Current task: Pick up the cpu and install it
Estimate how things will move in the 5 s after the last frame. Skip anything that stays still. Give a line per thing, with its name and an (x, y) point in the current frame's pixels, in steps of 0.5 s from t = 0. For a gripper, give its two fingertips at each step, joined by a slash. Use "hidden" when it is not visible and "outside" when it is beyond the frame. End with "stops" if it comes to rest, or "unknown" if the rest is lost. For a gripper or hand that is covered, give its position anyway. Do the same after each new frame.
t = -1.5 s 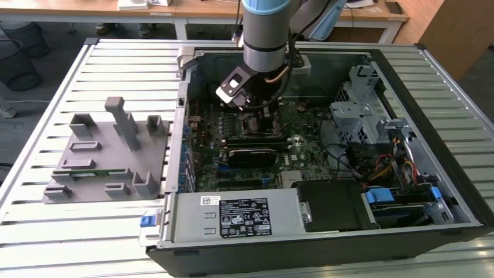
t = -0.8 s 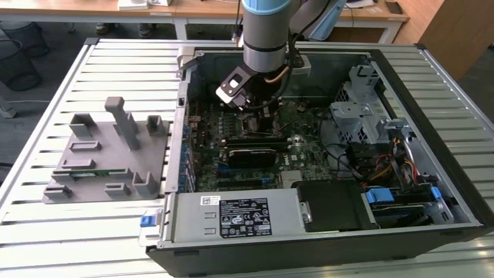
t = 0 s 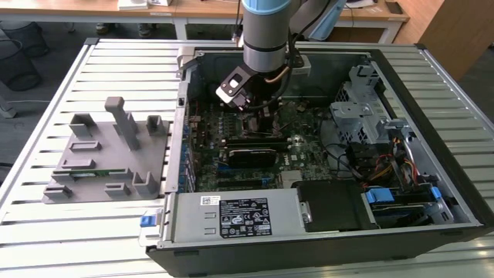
gripper: (261, 135)/(257, 119) (260, 135)/(257, 119) (260, 134)/(258, 120) (260, 134)/(258, 120) (260, 134)/(258, 120) (260, 134)/(257, 119) (261, 133)/(258, 118) (260, 131)/(258, 120) (260, 128)/(259, 122) (259, 124)/(259, 124) (259, 123)/(259, 123)

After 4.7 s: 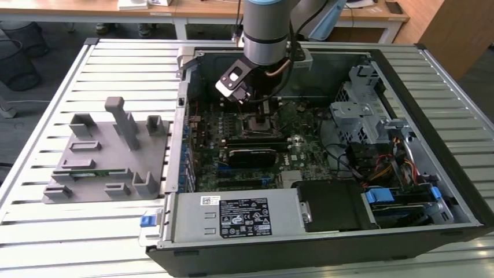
gripper: (259, 124)/(259, 124) (259, 123)/(259, 123) (260, 122)/(260, 122) (260, 120)/(260, 120) (260, 118)/(260, 118) (260, 117)/(260, 117) (261, 115)/(261, 114) stops

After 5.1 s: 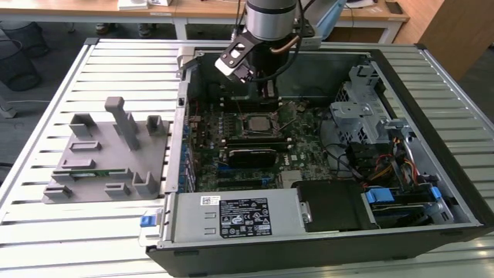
gripper: (262, 111)/(262, 111) (266, 111)/(266, 111) (268, 110)/(268, 110) (270, 109)/(269, 109) (271, 108)/(271, 108) (276, 108)/(276, 108) (279, 108)/(279, 108) (283, 108)/(283, 108) (286, 108)/(286, 108) (288, 108)/(287, 108) (290, 108)/(290, 108)

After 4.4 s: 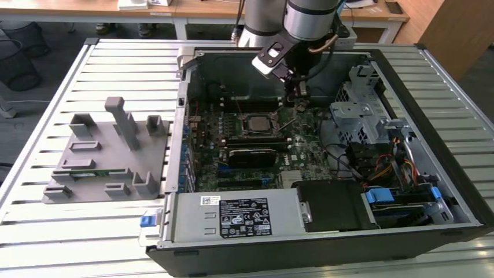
gripper: (287, 108)/(287, 108) (289, 108)/(289, 108) (293, 108)/(293, 108) (295, 108)/(295, 108) (297, 108)/(297, 108) stops

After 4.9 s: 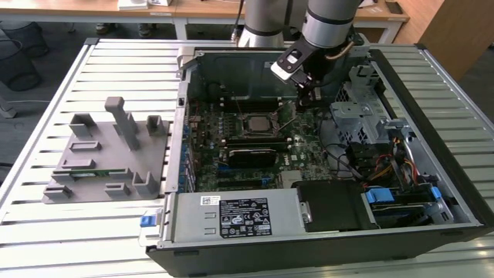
metal CPU socket retention bracket: (286, 114) (284, 114) (282, 113) (280, 113) (277, 113) (276, 113) (274, 113) (270, 114) (261, 122) stops
gripper: (299, 111)/(299, 111) (296, 111)/(296, 111) (293, 112)/(293, 111) (290, 112)/(290, 112) (287, 112)/(287, 112) (284, 112)/(284, 112) (282, 113)/(282, 113) (280, 113)/(280, 113) (275, 114)/(275, 114) (268, 115)/(268, 115) (263, 116)/(263, 116)

